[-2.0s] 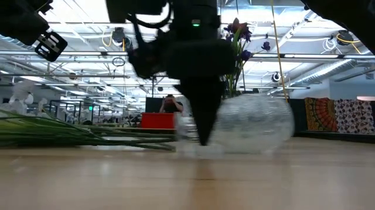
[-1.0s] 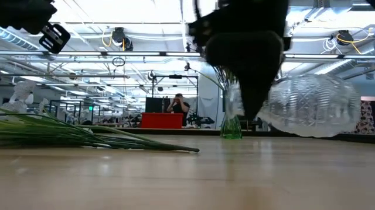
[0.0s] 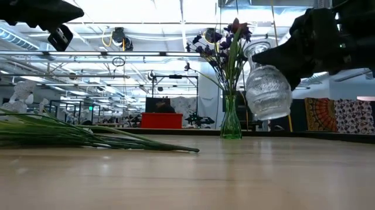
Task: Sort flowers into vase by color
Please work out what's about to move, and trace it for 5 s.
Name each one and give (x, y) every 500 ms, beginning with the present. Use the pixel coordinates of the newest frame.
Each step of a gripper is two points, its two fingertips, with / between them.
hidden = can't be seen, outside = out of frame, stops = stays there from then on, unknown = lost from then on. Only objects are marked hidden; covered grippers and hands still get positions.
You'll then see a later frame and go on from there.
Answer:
clear patterned glass vase: (266, 83) (244, 89) (234, 100) (235, 101) (234, 108) stops
robot's left gripper: (82, 14)/(82, 14) (82, 18)/(82, 17) (82, 17)/(82, 17) (83, 19)/(83, 18) (83, 19)/(83, 18) (83, 19)/(83, 18) (83, 19)/(83, 18) (83, 19)/(83, 18) (84, 23)/(84, 23) (80, 38)/(80, 37) (89, 61)/(89, 61)
robot's right gripper: (251, 60)/(250, 68) (231, 65)/(230, 72) (219, 76)/(220, 82) (219, 74)/(220, 81) (221, 80)/(222, 86) (220, 78)/(222, 87) (220, 72)/(222, 86) (229, 23)/(228, 46) outside/(244, 13) outside/(248, 21) (251, 34)/(270, 48)

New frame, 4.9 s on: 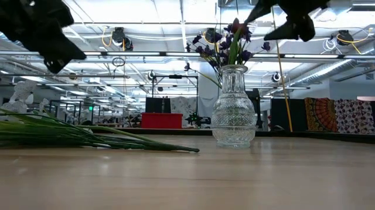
pale blue tulip: (62, 132) (62, 132) (62, 132) (70, 133) (81, 134) (116, 135) (157, 140) (173, 142) stops
pinkish-white flower bunch: (50, 134) (50, 134) (50, 134) (57, 134) (66, 133) (102, 132) (132, 133) (144, 133) stops
white flower bunch: (59, 136) (59, 136) (59, 136) (64, 136) (72, 136) (107, 134) (141, 135) (155, 135) stops
white tulip: (59, 141) (59, 141) (59, 141) (65, 140) (74, 140) (106, 140) (141, 141) (155, 142) stops
robot's left gripper: (84, 57)/(84, 57) (123, 60)/(123, 60) (120, 63)/(120, 63) outside outside (98, 137)/(98, 137) (130, 115)/(130, 115) (150, 85)/(150, 85) (180, 97)/(180, 97) (186, 120)/(196, 116) (187, 146)/(197, 145)
robot's right gripper: (245, 23)/(263, 39) (304, 73)/(325, 75) (298, 73)/(313, 68) (291, 70)/(305, 67) (281, 66)/(299, 67) (270, 69)/(293, 73) (287, 84)/(309, 82) (297, 79)/(316, 74) (300, 80)/(315, 73) (314, 80)/(327, 70) (303, 81)/(316, 73)

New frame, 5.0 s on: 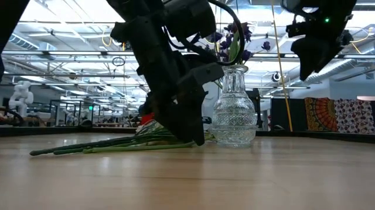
clear patterned glass vase: (234, 108) (234, 108) (234, 108) (241, 107) stops
pale blue tulip: (173, 142) (173, 142) (173, 142) (176, 142) (174, 141) (166, 133) (170, 106) (174, 78) (177, 72) (183, 59) (186, 19)
white tulip: (155, 142) (155, 142) (155, 142) (154, 142) (152, 142) (148, 141) stops
robot's left gripper: (187, 146)/(197, 145) (187, 148)/(197, 147) (189, 148)/(194, 148) (192, 148)/(192, 148) (192, 148)/(193, 148) (177, 135)/(178, 135) (182, 102)/(182, 102) (171, 76)/(171, 76) (174, 73)/(174, 73) (183, 59)/(183, 59) (185, 24)/(185, 24)
robot's right gripper: (303, 81)/(316, 73) (316, 72)/(309, 88) (323, 90)/(310, 102) (303, 72)/(290, 78) (300, 69)/(291, 77) (303, 73)/(299, 75) (299, 77)/(299, 77) (302, 66)/(302, 66) (292, 66)/(292, 66) (297, 53)/(297, 53) (298, 53)/(298, 53)

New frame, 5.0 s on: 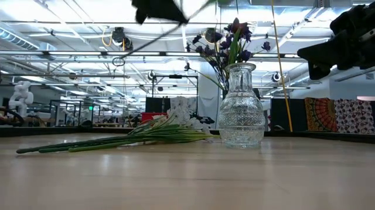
pale blue tulip: (186, 19) (192, 3) (216, 1) (243, 3) (254, 12) (260, 25) (264, 40) stops
robot's left gripper: (185, 24)/(185, 24) outside outside outside (259, 7)/(260, 6) (260, 15)/(261, 12) (259, 15)/(260, 13) (239, 13)/(243, 6) (154, 38)/(161, 35) (120, 89)/(128, 86) (129, 124)/(136, 124)

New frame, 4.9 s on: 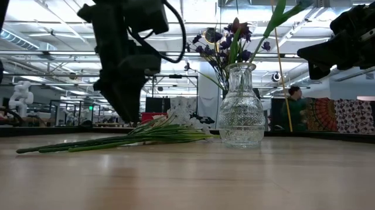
pinkish-white flower bunch: (141, 132) (141, 132) (141, 132) (135, 77) (148, 14) (154, 0) (208, 0) (233, 4) (247, 9) (248, 30) (244, 50)
white flower bunch: (151, 134) (152, 135) (152, 135) (151, 130) (161, 130) (164, 130) stops
robot's left gripper: (126, 120)/(132, 119) (130, 133)/(138, 133) (140, 143)/(141, 143) (136, 83)/(137, 83) (146, 18)/(147, 18) outside outside outside (249, 4)/(249, 4) (248, 34)/(251, 31) (231, 34)/(236, 29)

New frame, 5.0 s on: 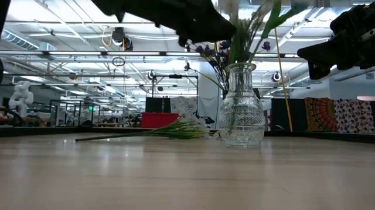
white flower bunch: (164, 130) (164, 130) (164, 130) (161, 131) (159, 131) (161, 86) (165, 30) hidden hidden (236, 0) (236, 1)
robot's left gripper: (231, 34)/(236, 29) (194, 52)/(195, 48) (157, 97)/(160, 96) (162, 117)/(165, 116) (160, 137)/(163, 137) (175, 89)/(175, 89) (162, 26)/(162, 26) outside outside outside outside

